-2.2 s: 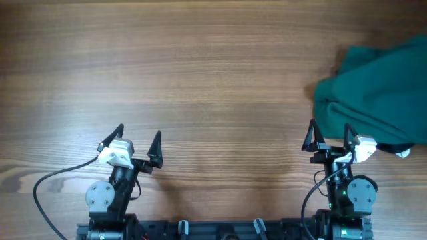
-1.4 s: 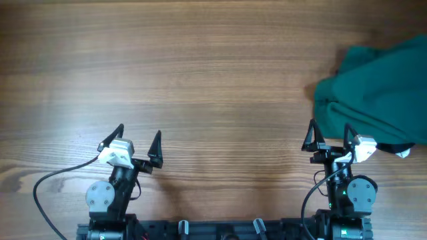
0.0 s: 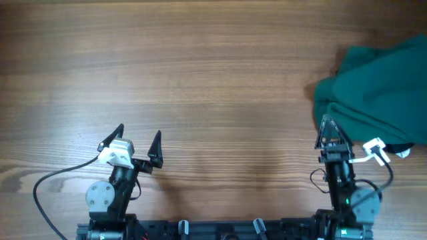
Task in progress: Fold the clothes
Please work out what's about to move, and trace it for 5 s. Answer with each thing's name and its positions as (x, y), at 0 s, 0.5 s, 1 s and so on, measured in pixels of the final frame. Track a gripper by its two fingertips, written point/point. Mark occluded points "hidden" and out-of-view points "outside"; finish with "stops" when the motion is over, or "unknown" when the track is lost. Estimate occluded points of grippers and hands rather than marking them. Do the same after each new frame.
robot's right gripper: (325, 116)/(332, 118) (308, 106)/(332, 103) (289, 101)/(316, 109) (294, 103)/(326, 104) (296, 104)/(328, 105) (292, 102)/(320, 102) (306, 107)/(333, 107) (308, 96)/(333, 101) (319, 97)/(329, 100) (324, 96)/(324, 96) (301, 72)/(301, 72)

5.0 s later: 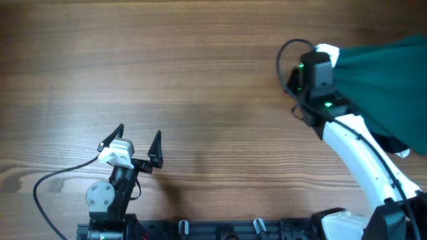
green garment: (380, 89) (330, 93) (296, 97) (277, 100) (261, 103) (248, 106) (243, 106) stops
robot's right gripper: (301, 72)/(301, 72) (229, 79)/(229, 79) (183, 94)/(183, 94) (157, 103)/(157, 103) (141, 103)/(160, 101) (127, 105)/(152, 98) (137, 107)/(165, 107) (203, 86)/(231, 97) (270, 103)/(294, 123) (284, 127)/(310, 151) (267, 153)/(294, 175)

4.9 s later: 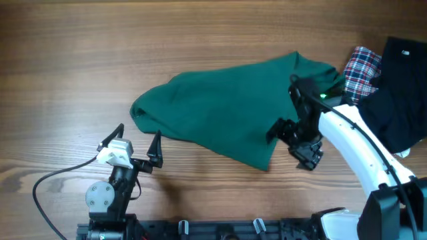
robot's left gripper: (123, 125)/(157, 130) (125, 130)/(158, 132) (126, 130)/(158, 133) (126, 130)/(158, 133) (126, 130)/(158, 133) (126, 130)/(158, 133) (126, 130)/(158, 133) (127, 128)/(159, 131) (128, 127)/(157, 123) (116, 124)/(139, 109) (133, 120)/(152, 106)
robot's right gripper: (269, 145)/(297, 166) (255, 159)/(277, 182) (249, 150)/(269, 173) (249, 157)/(264, 173) (253, 159)/(266, 173) (257, 163)/(275, 177) (257, 162)/(264, 167) (264, 164)/(265, 164) (271, 151)/(271, 151) stops

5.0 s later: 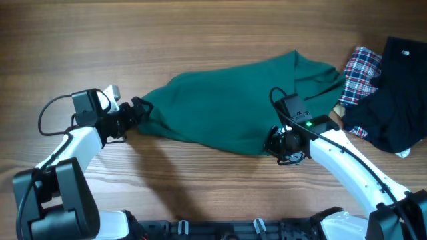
green garment: (242, 105) (243, 105) (244, 105) (244, 101) (244, 100) (237, 111) (240, 111) (240, 111) (240, 111) (238, 115) (232, 126)
robot's left gripper: (132, 120)/(152, 107) (143, 115)/(148, 111) (145, 111)/(145, 111) (142, 102)/(142, 102) (139, 101)/(139, 101) (135, 110)/(135, 110) (134, 139)/(157, 128) (149, 140)/(165, 128) (160, 131)/(162, 130) (160, 130)/(160, 130) (148, 127)/(148, 127)
robot's right gripper: (271, 151)/(271, 151) (271, 152)/(271, 152) (270, 152)/(270, 152) (269, 148)/(270, 148) (271, 123)/(272, 123) (293, 104)/(293, 104) (295, 103)/(295, 103) (295, 103)/(295, 103) (293, 103)/(293, 103) (292, 102)/(292, 102) (304, 100)/(304, 100)

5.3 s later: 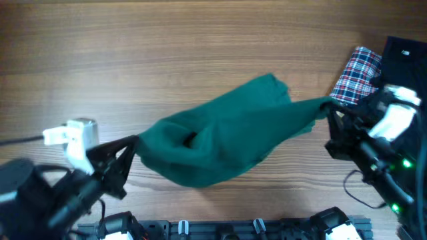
green garment: (228, 133) (230, 148) (227, 154) (294, 132) (306, 121) (302, 119) stops
robot's left gripper: (135, 135)/(135, 135) (106, 168)/(106, 168) (76, 163)/(76, 163) (62, 79)/(62, 79) (102, 70)/(117, 65) (141, 75)/(162, 73) (215, 95)/(231, 94) (241, 94)/(254, 94) (256, 104)/(267, 105) (266, 109)/(277, 110) (273, 106)/(284, 108)
robot's right gripper: (329, 106)/(330, 106) (392, 110)/(392, 110) (398, 93)/(399, 93) (360, 43)/(361, 43) (327, 27)/(327, 27) (329, 34)/(329, 34) (337, 42)/(337, 42) (361, 48)/(361, 48) stops

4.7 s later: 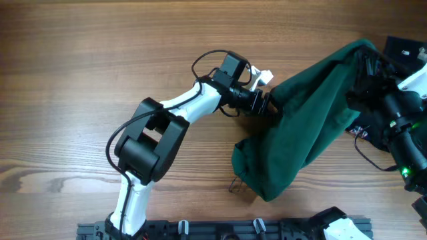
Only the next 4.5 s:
robot's left gripper: (271, 112)/(282, 113) (275, 106)/(285, 109) (276, 108)/(284, 110) (281, 113)/(282, 113) (266, 100)/(266, 100) (255, 99)/(262, 96) (267, 105)/(280, 106) (276, 108)/(286, 110) (282, 107)/(282, 107) (269, 95)/(269, 95)
robot's right gripper: (361, 50)/(361, 50) (360, 50)/(360, 50) (360, 50)/(360, 50) (360, 50)/(360, 50) (361, 56)/(361, 56) (368, 46)/(368, 46) (354, 46)/(354, 47) (352, 47)/(352, 47) (351, 51)/(351, 51) (361, 53)/(361, 53)

